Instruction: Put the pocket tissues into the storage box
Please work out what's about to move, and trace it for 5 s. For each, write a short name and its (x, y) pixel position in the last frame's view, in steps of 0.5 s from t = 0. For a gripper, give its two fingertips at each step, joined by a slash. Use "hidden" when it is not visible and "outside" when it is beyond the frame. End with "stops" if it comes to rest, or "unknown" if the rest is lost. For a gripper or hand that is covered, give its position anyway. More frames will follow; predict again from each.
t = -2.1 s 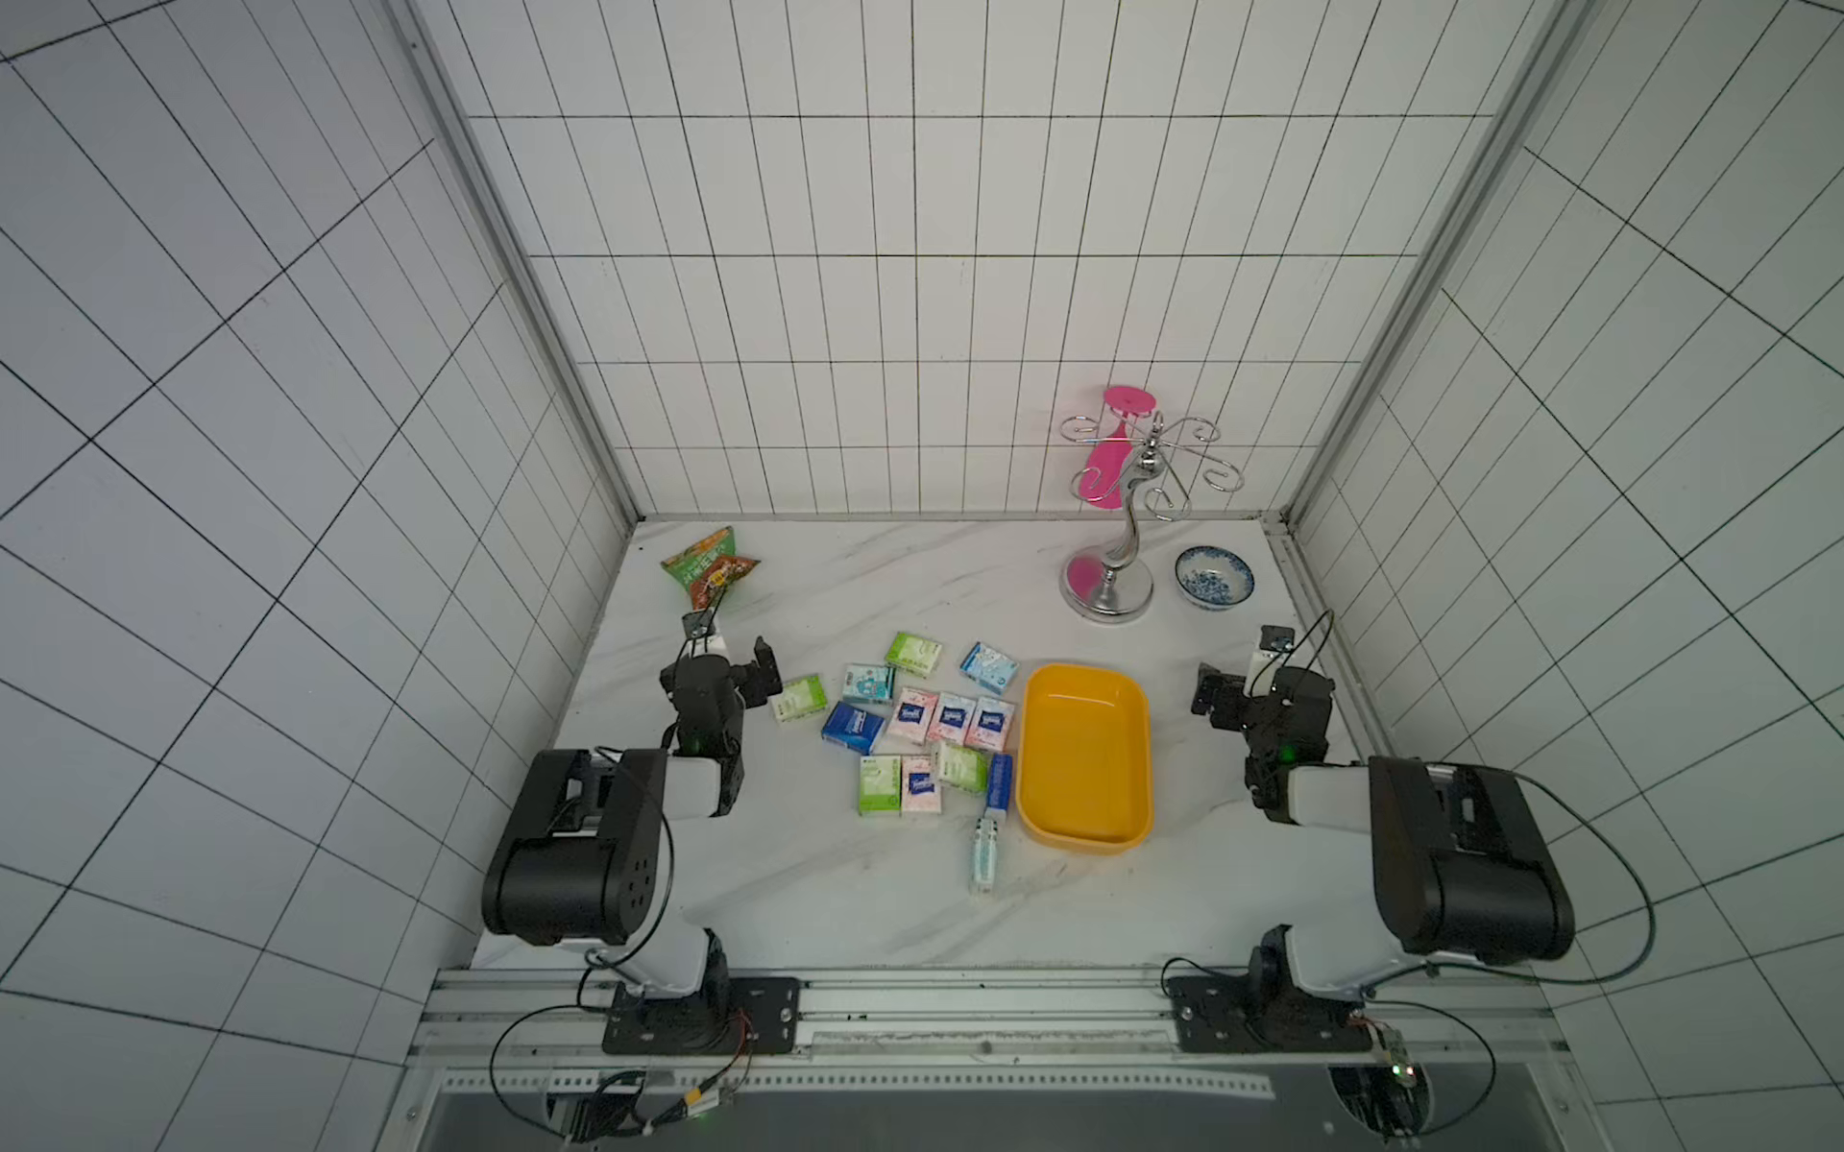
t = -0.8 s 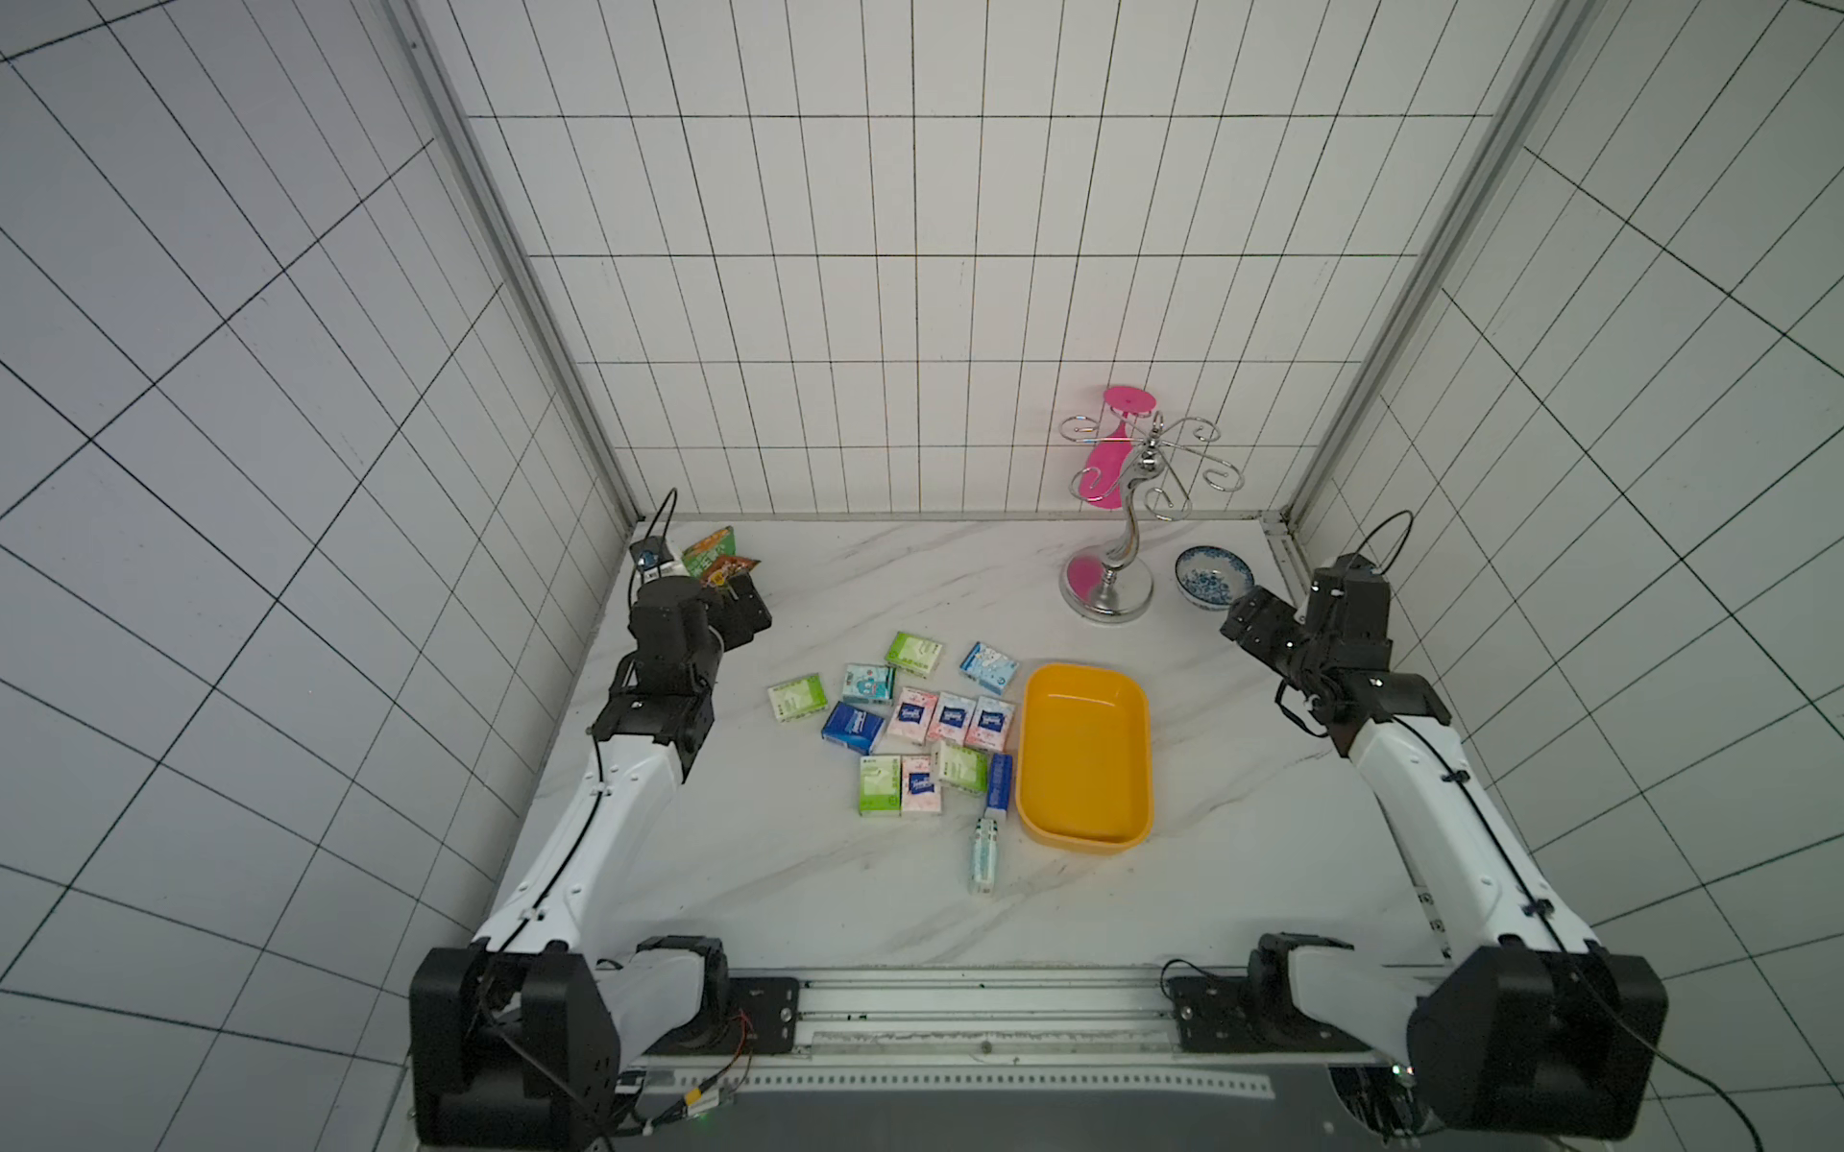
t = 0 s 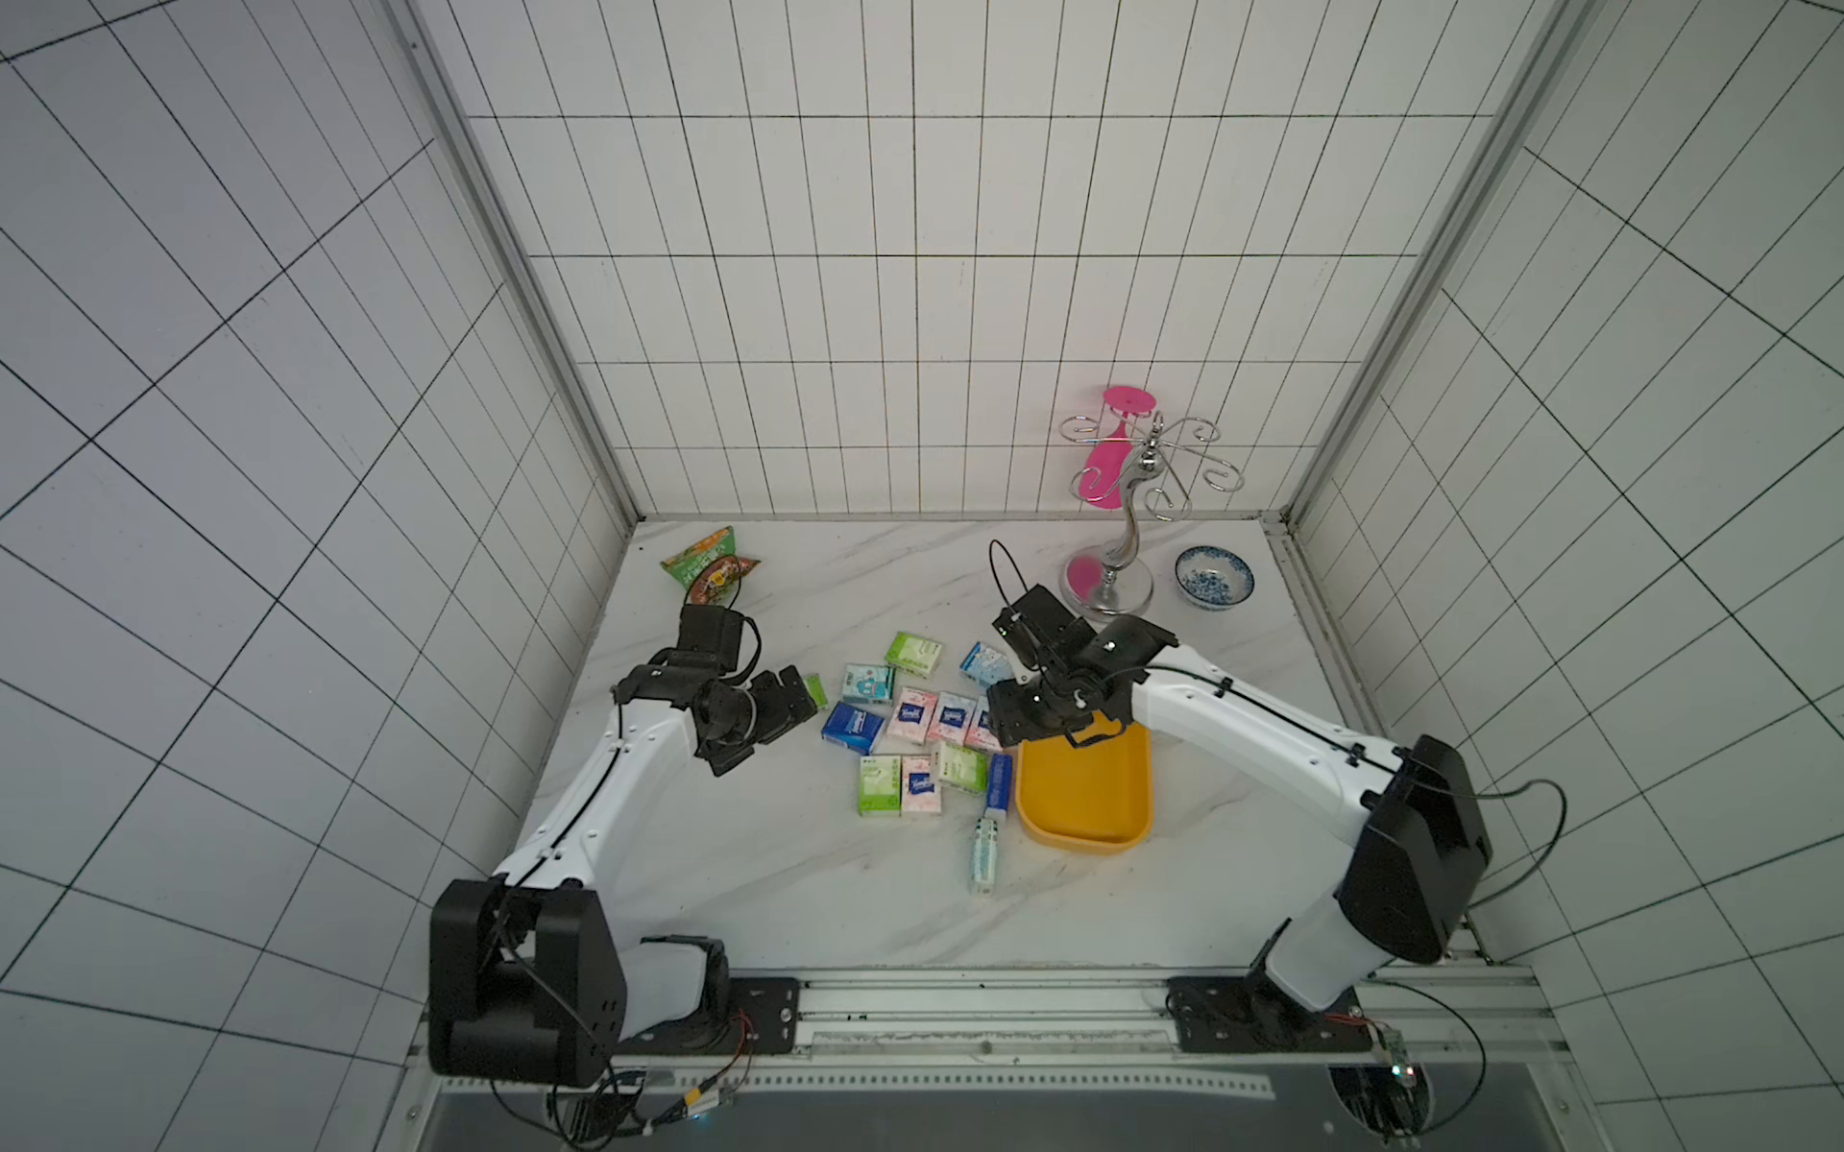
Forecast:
green tissue pack: (962, 766) (962, 766) (965, 768) (968, 767) (985, 711) (1093, 706) (1068, 715) (1055, 719) stops
robot's left gripper: (753, 746)/(813, 707) (733, 754)/(787, 705) (734, 767)/(789, 718) (736, 771)/(790, 721) (742, 763)/(795, 712) (777, 736)/(830, 691) (776, 740)/(829, 695) (775, 741)/(829, 696) (775, 742)/(829, 697) (776, 808)/(834, 763) (779, 807)/(836, 762)
robot's right gripper: (992, 726)/(1033, 718) (930, 765)/(976, 731) (927, 779)/(970, 742) (930, 766)/(955, 745) (946, 685)/(975, 677) (1075, 683)/(1106, 694) (1052, 694)/(1078, 711) (1039, 684)/(1075, 713) (1042, 662)/(1089, 683) (1022, 754)/(1075, 760) (960, 838)/(1018, 831)

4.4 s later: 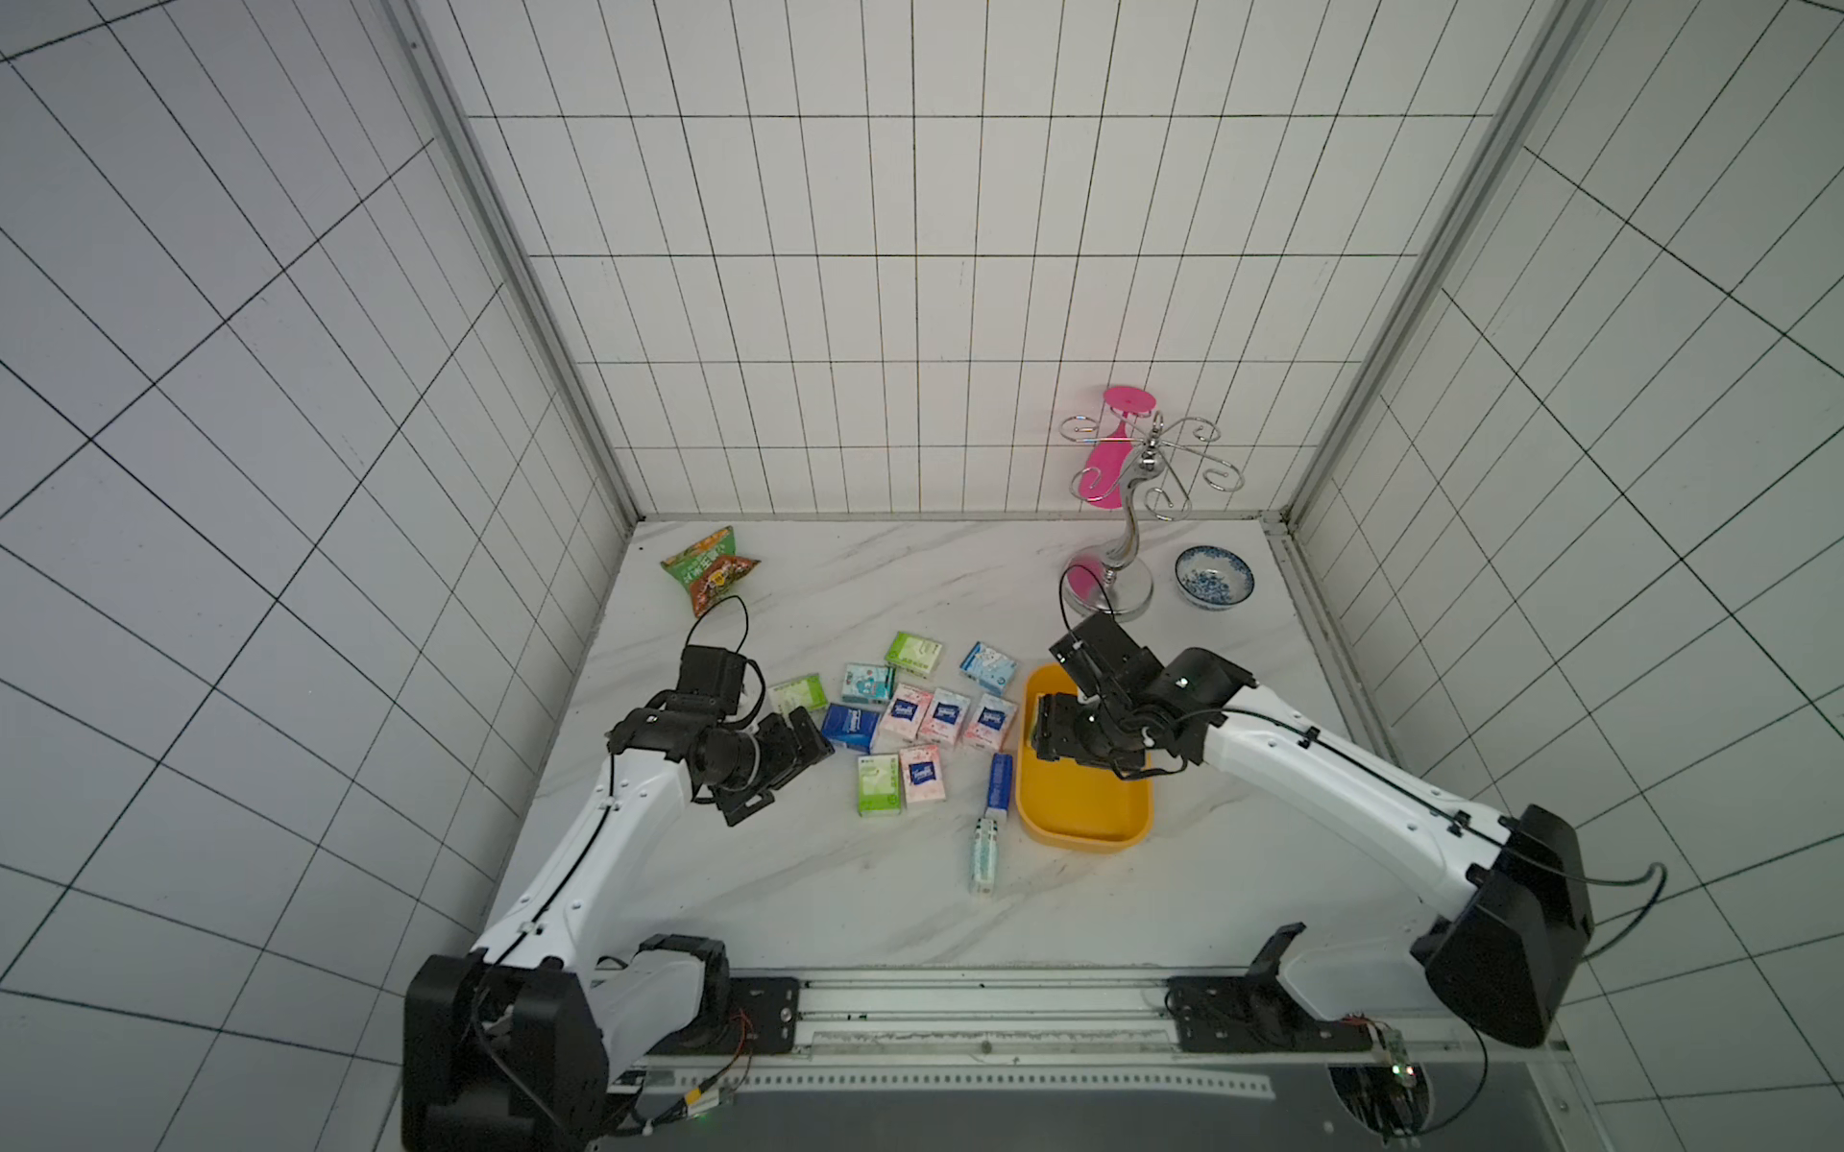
teal patterned tissue pack: (985, 852) hidden hidden hidden hidden (1046, 729) (1112, 717) (1118, 727) (1113, 731) (1092, 724) (1089, 723)
robot's left gripper: (774, 794)/(831, 750) (780, 813)/(838, 768) (770, 789)/(825, 742) (770, 789)/(825, 742) (769, 789)/(824, 742) (782, 786)/(835, 741) (791, 765)/(848, 728) stops
robot's right gripper: (1032, 742)/(1084, 750) (966, 821)/(1025, 816) (952, 855)/(1006, 852) (965, 849)/(1001, 849) (962, 840)/(981, 841) (982, 757)/(1000, 760) (1113, 691)/(1131, 696) (1111, 716)/(1128, 717) (1108, 724)/(1124, 723) (1067, 697)/(1104, 696) (1038, 695)/(1076, 697)

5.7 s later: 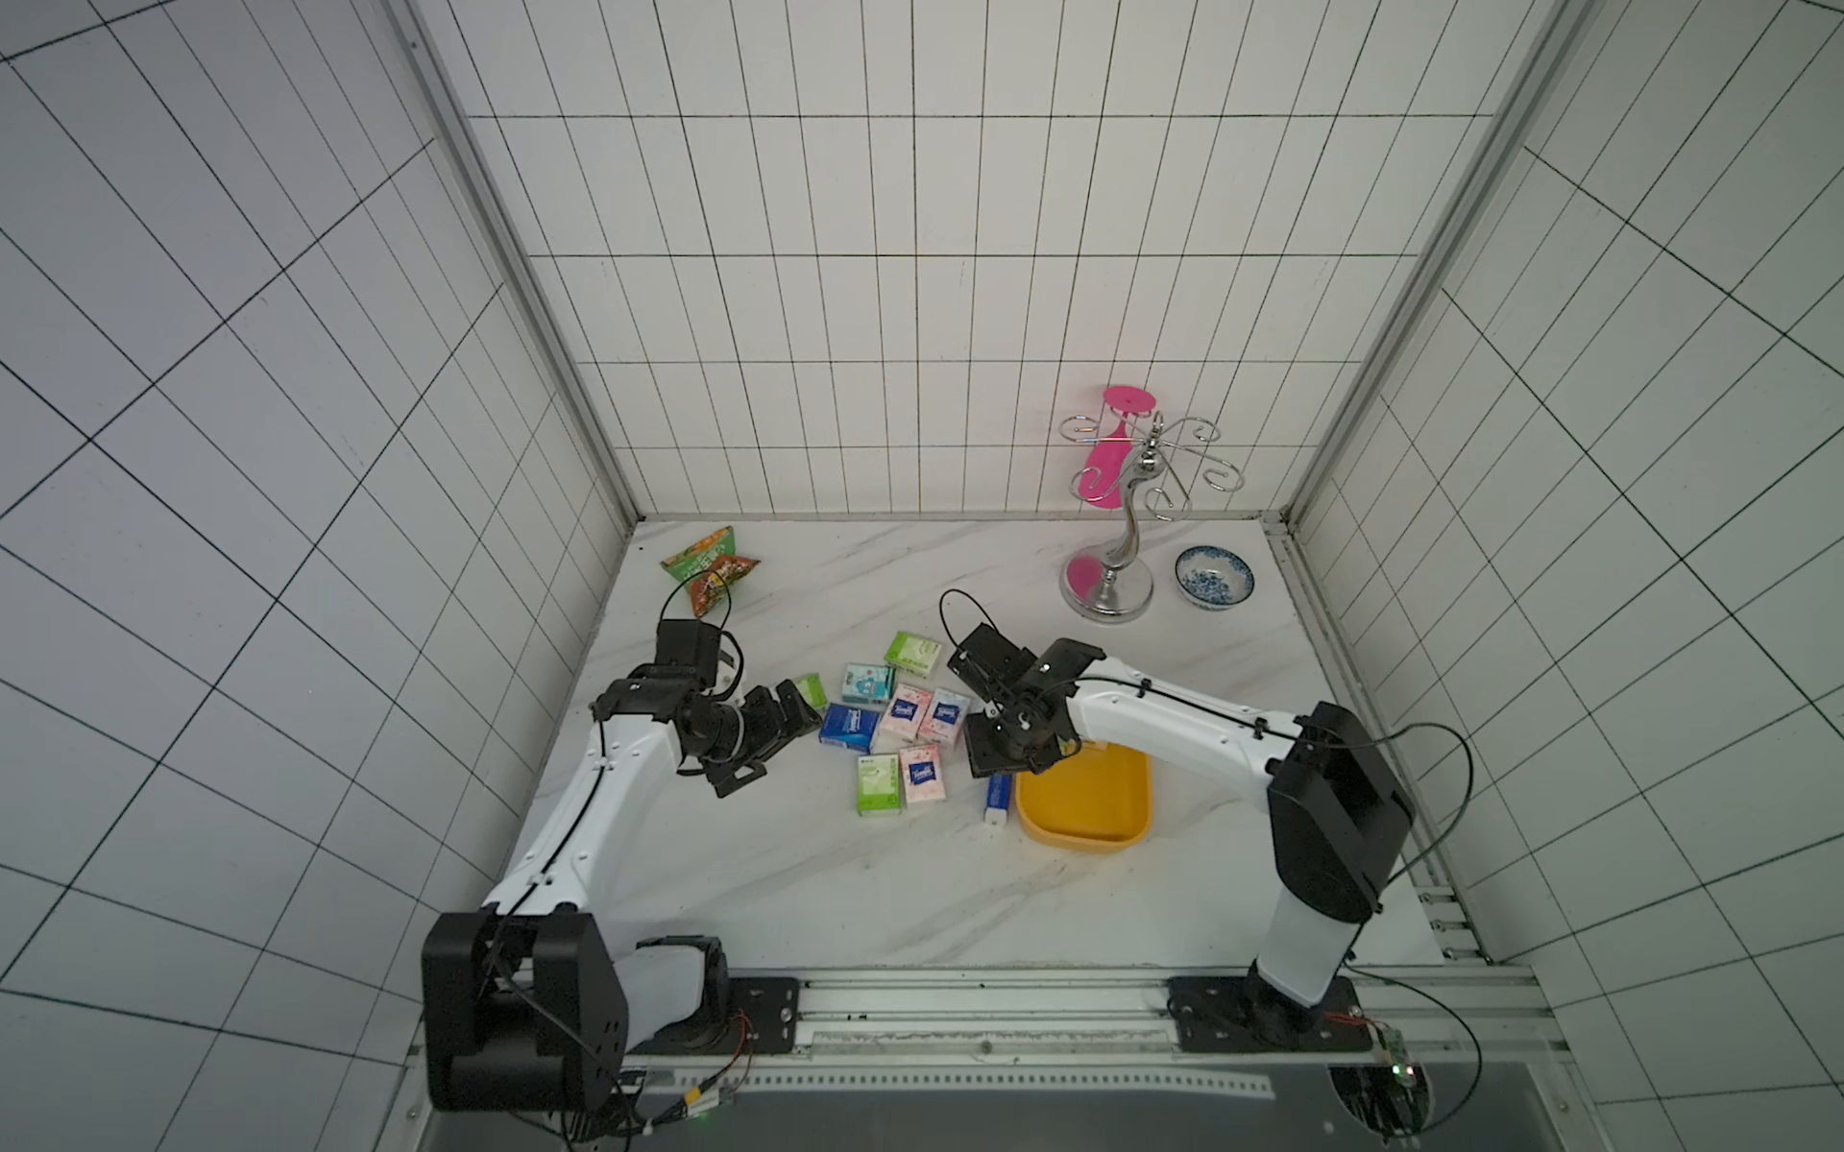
dark blue tissue pack: (1000, 786) (1000, 788) (1000, 789) (997, 783) (1017, 740) (1085, 729) (1134, 720) stops
robot's left gripper: (766, 767)/(821, 723) (771, 771)/(827, 729) (768, 769)/(825, 727) (768, 773)/(825, 731) (793, 778)/(854, 743) (828, 777)/(891, 748) (826, 768)/(887, 738) (809, 768)/(872, 738) (807, 770)/(870, 740) (801, 769)/(863, 736) (771, 771)/(832, 732)
robot's right gripper: (973, 764)/(1011, 760) (987, 776)/(1027, 772) (981, 779)/(1014, 774) (985, 770)/(1001, 767) (1007, 721)/(1023, 718) (1114, 706)/(1129, 704) (1126, 704)/(1140, 702) (1123, 703)/(1138, 700) (1111, 689)/(1139, 685) (1080, 671)/(1116, 673) (980, 714)/(1016, 717)

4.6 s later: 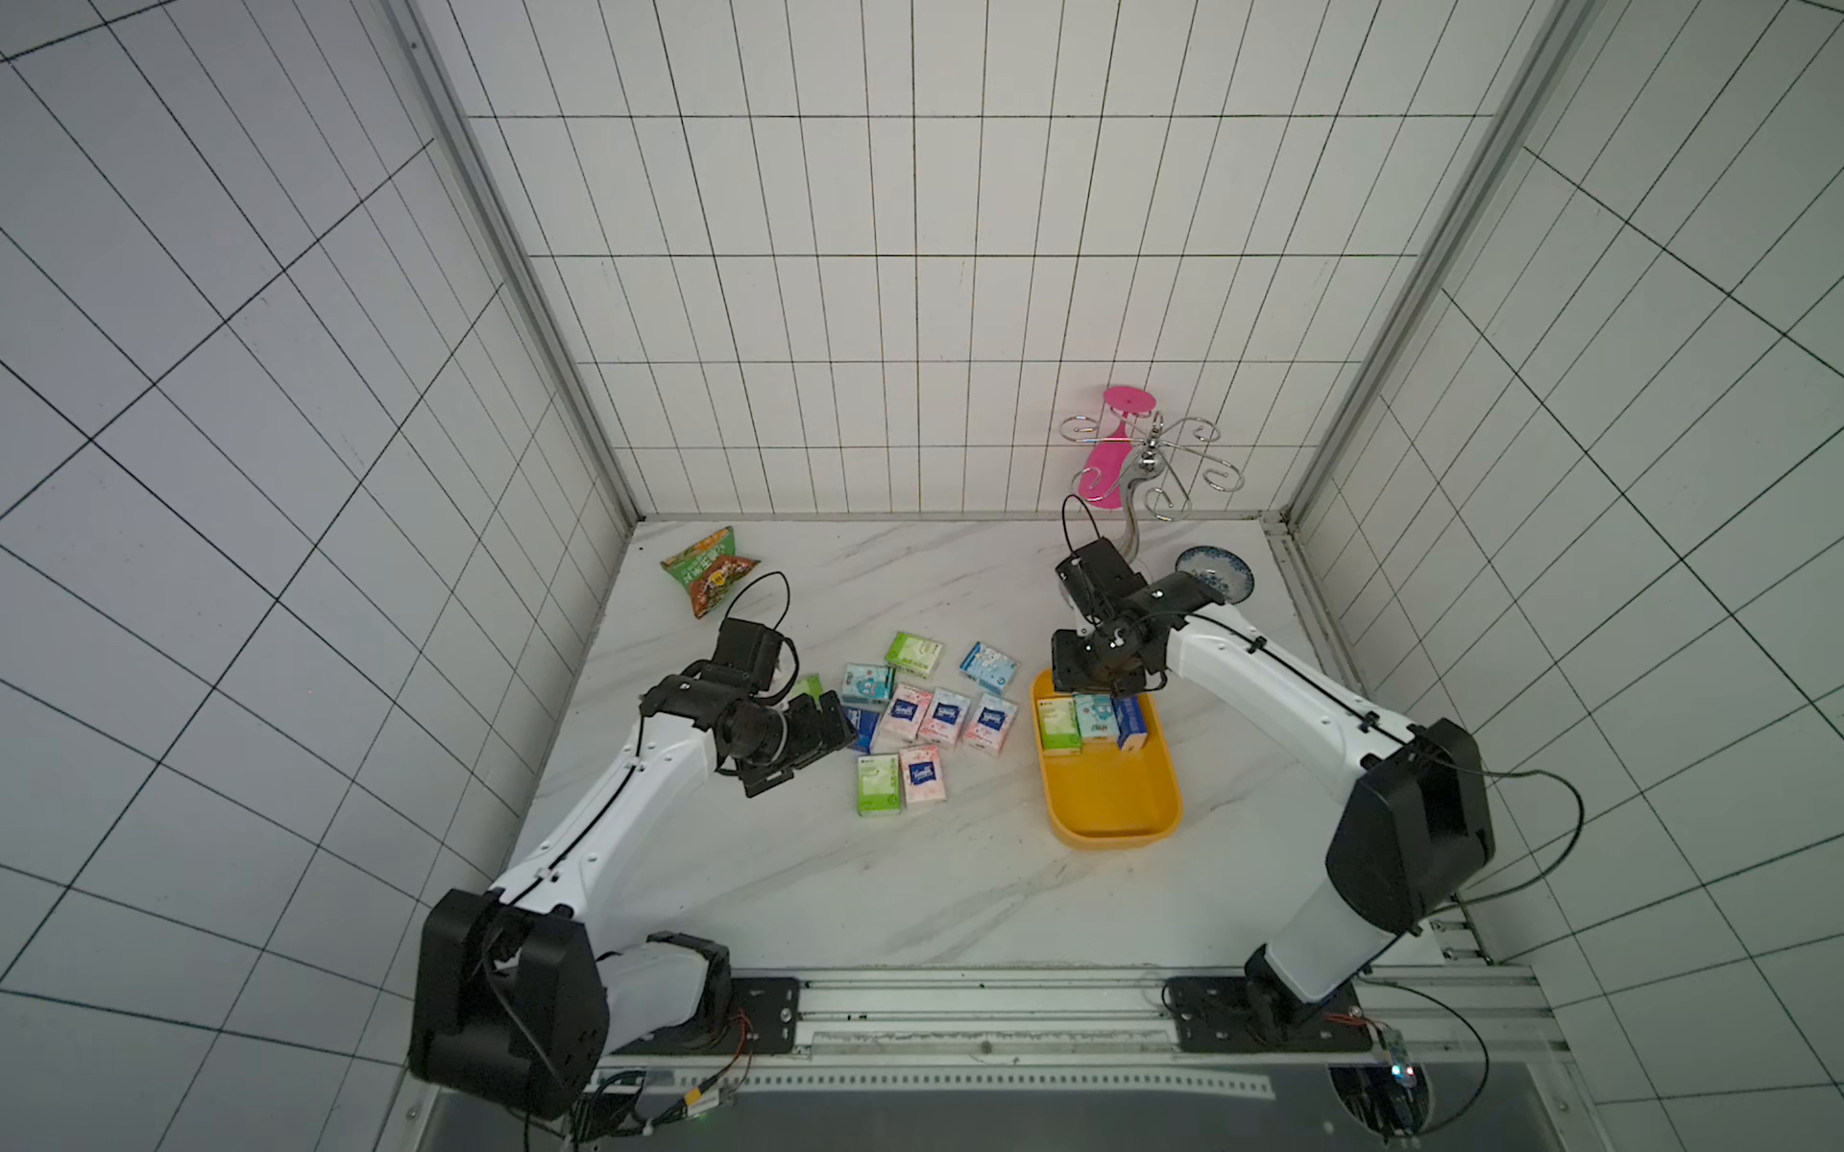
pink tissue pack: (988, 723) (988, 723) (988, 724) (986, 727) (985, 729) (984, 721) (1003, 694) (1072, 688) (1109, 698) (1087, 702) (1073, 710)
robot's right gripper: (1055, 677)/(1092, 679) (970, 716)/(1015, 721) (975, 711)/(1018, 723) (975, 712)/(1018, 724) (973, 716)/(1015, 727) (978, 719)/(1011, 726) (969, 679)/(1003, 681) (1064, 675)/(1099, 676) (1089, 698)/(1123, 698) (1064, 695)/(1097, 694) (1049, 704)/(1088, 701)

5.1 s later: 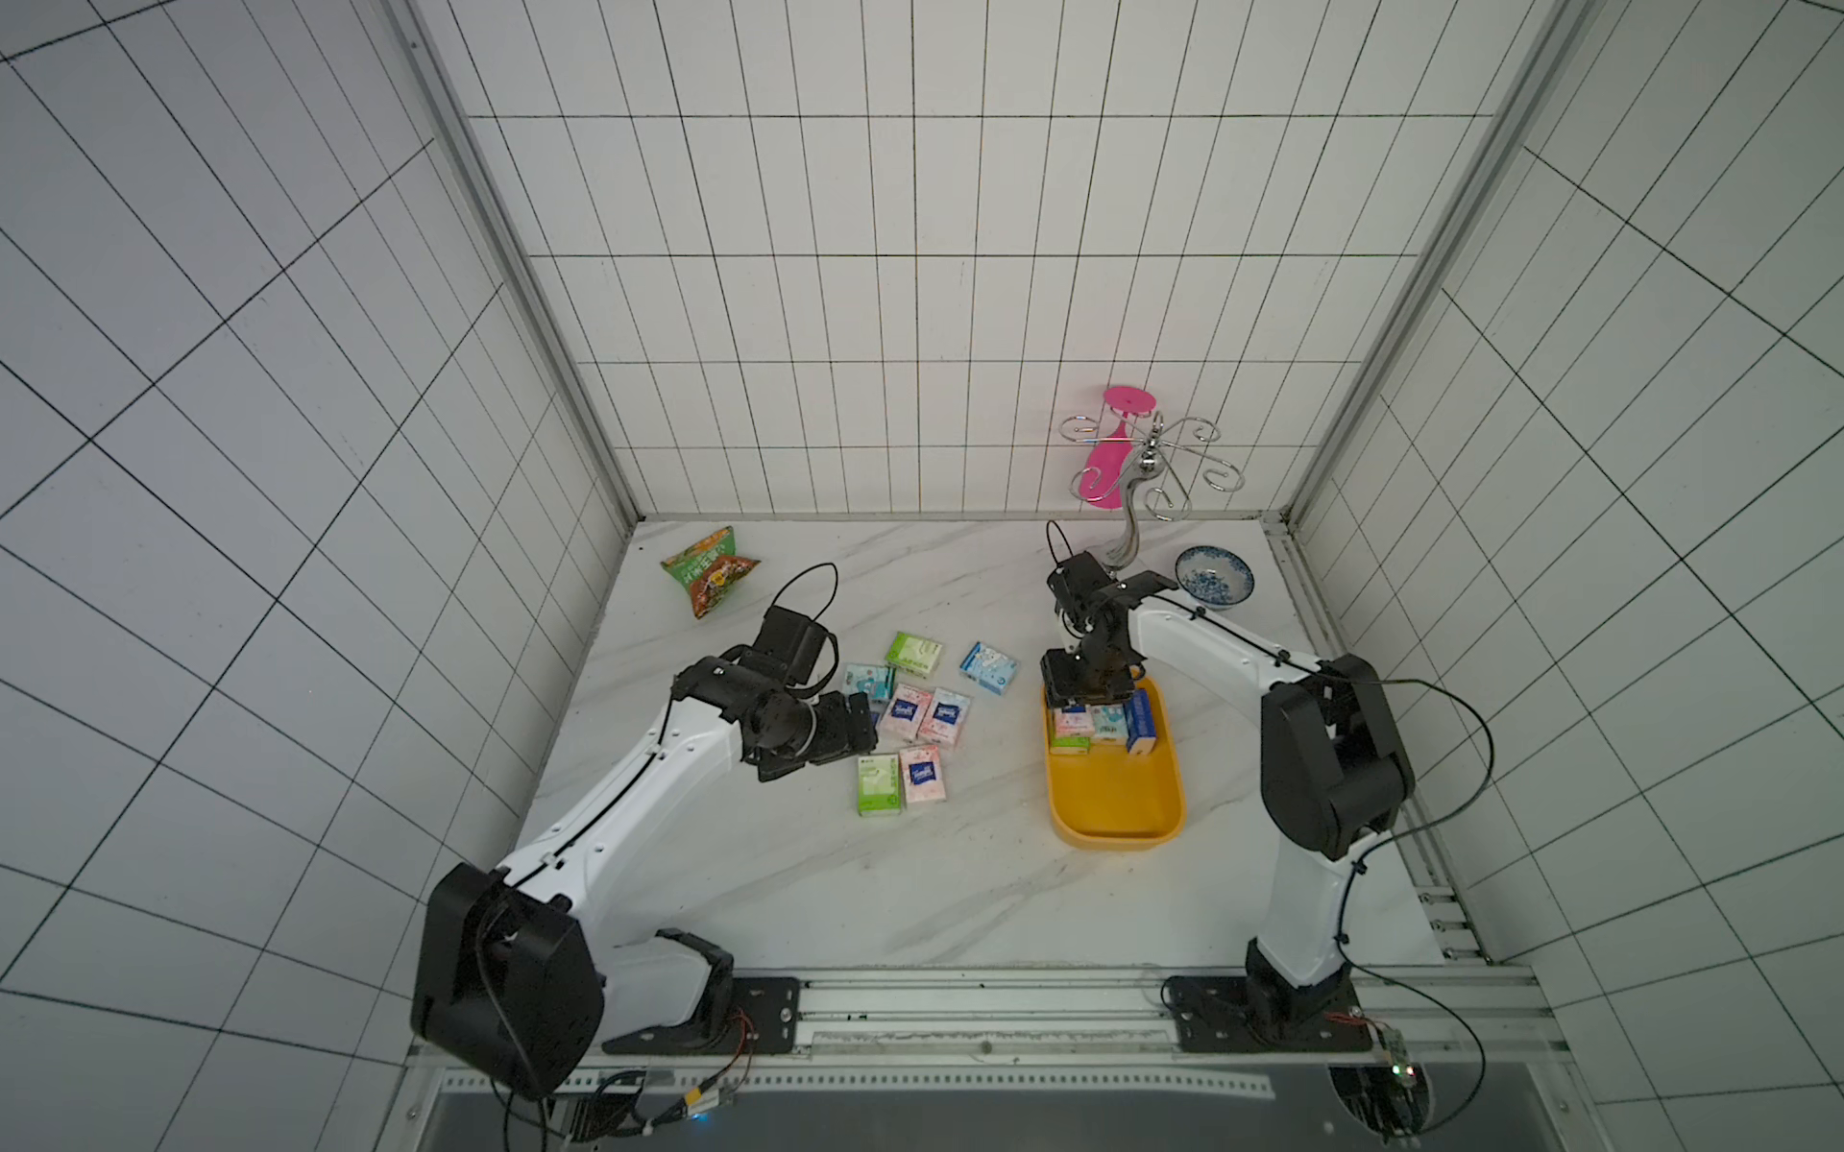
light blue tissue pack: (988, 665) (988, 665) (988, 666) (988, 667) (988, 668) (988, 670) (990, 669) (999, 650) (1058, 654) (1135, 708) (1121, 704)
robot's left gripper: (806, 760)/(875, 739) (804, 758)/(872, 732) (778, 762)/(838, 721) (783, 762)/(843, 721) (781, 769)/(842, 728) (782, 772)/(843, 733) (778, 769)/(839, 730) (779, 766)/(840, 725) (809, 768)/(869, 730) stops
robot's right gripper: (1049, 704)/(1088, 701) (1053, 684)/(1095, 680) (1016, 665)/(1062, 652) (983, 659)/(1033, 639) (973, 666)/(1021, 641) (967, 680)/(1010, 653) (973, 672)/(1000, 656) (972, 655)/(997, 646) (1052, 647)/(1083, 644) (1120, 703)/(1153, 703) (1106, 696)/(1139, 697)

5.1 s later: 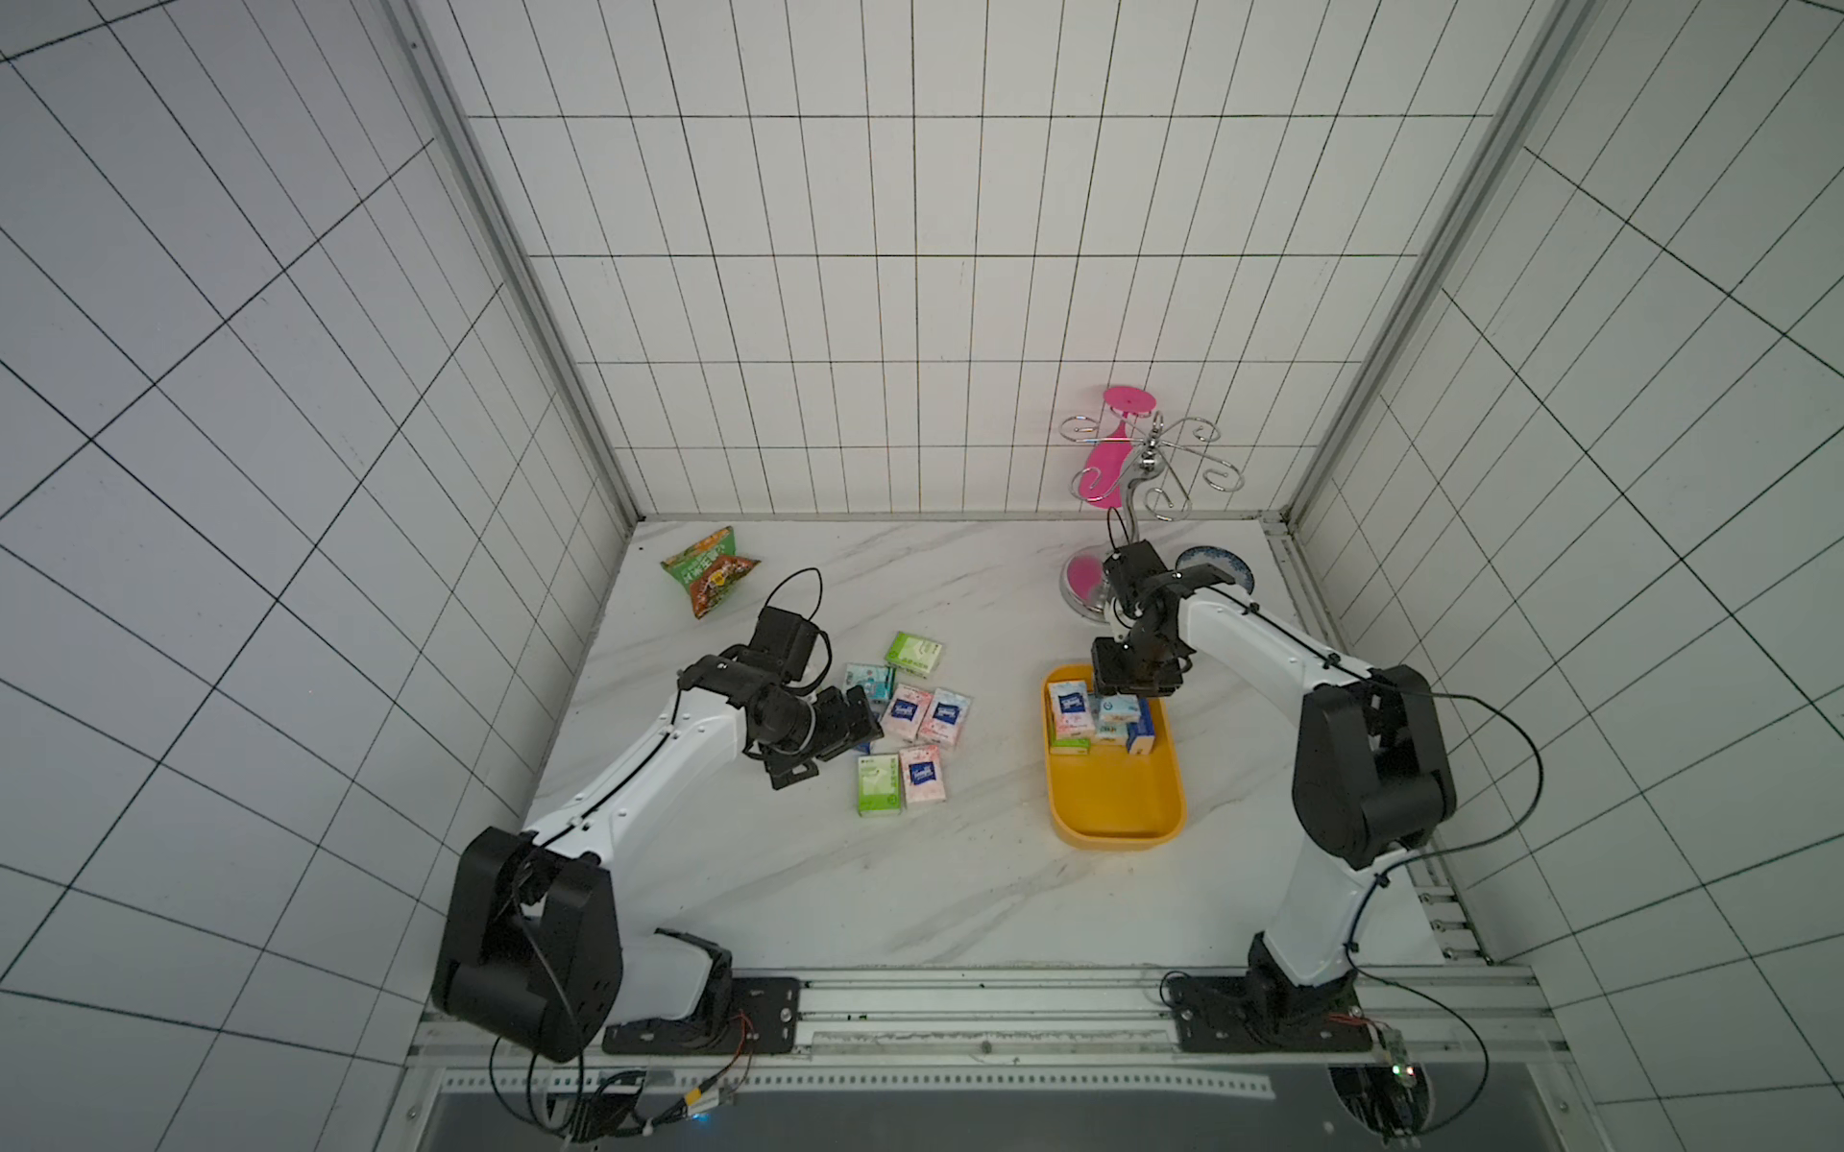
green tissue pack: (879, 783) (879, 783) (879, 783) (879, 783) (875, 782) (872, 780) (867, 772) (859, 752) (945, 752) (1037, 766) (1092, 780)
robot's left gripper: (819, 768)/(881, 734) (818, 769)/(880, 734) (822, 784)/(875, 772) (838, 775)/(891, 771) (846, 777)/(897, 776) (863, 782)/(886, 782) (849, 782)/(872, 780) (852, 749)/(877, 746) (945, 750)/(970, 748) (1037, 763)/(1063, 762) (1085, 773)/(1112, 773)
robot's right gripper: (1100, 691)/(1136, 692) (1093, 682)/(1142, 683) (1086, 690)/(1137, 690) (1095, 706)/(1148, 710) (1112, 709)/(1165, 716) (1170, 705)/(1227, 719) (1171, 729)/(1224, 748) (1113, 711)/(1153, 736) (1124, 697)/(1166, 722) (1183, 686)/(1228, 717) (1190, 691)/(1235, 722)

